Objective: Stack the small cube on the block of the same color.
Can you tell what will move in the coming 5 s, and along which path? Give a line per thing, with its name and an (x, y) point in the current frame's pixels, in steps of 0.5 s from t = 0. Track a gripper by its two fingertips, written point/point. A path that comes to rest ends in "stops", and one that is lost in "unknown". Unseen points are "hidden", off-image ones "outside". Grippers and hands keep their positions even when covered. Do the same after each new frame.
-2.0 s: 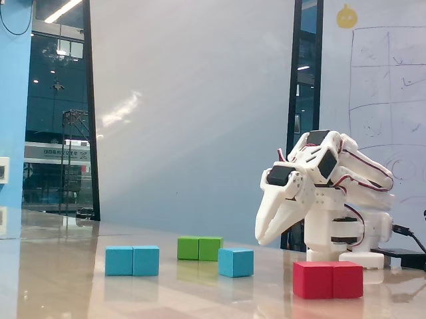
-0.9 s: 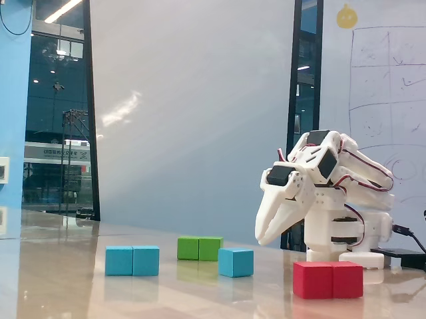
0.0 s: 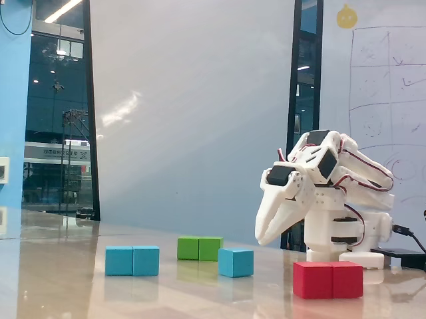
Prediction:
small blue cube: (236, 263) (236, 263) (236, 263) (236, 263) (236, 263) (236, 263) (236, 263) (236, 263) (232, 263) (228, 263) (218, 241)
gripper: (261, 242)/(261, 242) (257, 198)/(257, 198) (239, 176)/(239, 176) (233, 216)/(233, 216) (241, 222)/(240, 222) (251, 238)/(225, 230) (253, 252)/(228, 247) (251, 262)/(225, 257) (240, 261)/(215, 253) (240, 261)/(224, 256) (241, 257)/(225, 253)

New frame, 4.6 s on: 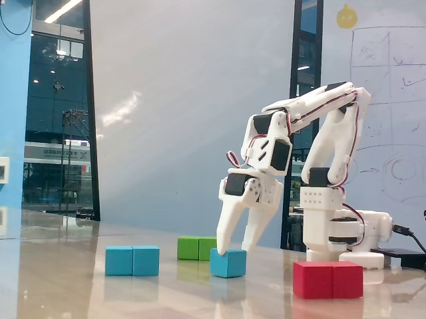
small blue cube: (228, 263) (216, 235) (196, 213) (151, 214) (136, 221) (140, 228) (144, 233) stops
gripper: (240, 261)/(224, 256) (240, 252)/(224, 247) (215, 209)/(199, 202) (163, 213)/(144, 205) (148, 216)/(129, 208) (155, 217)/(136, 211) (157, 228)/(137, 222) (157, 228)/(137, 222) (157, 227)/(118, 216) (150, 224)/(109, 212) (147, 220)/(107, 208)

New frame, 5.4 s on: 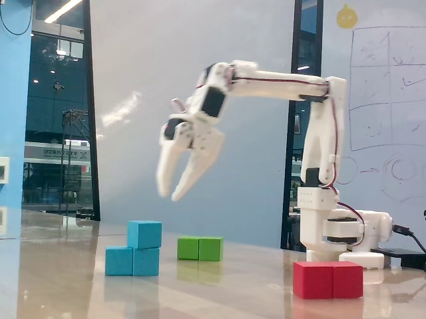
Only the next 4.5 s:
gripper: (170, 199)/(165, 197) (231, 203)/(223, 195) (251, 227)/(245, 217) (252, 240)/(246, 231) stops

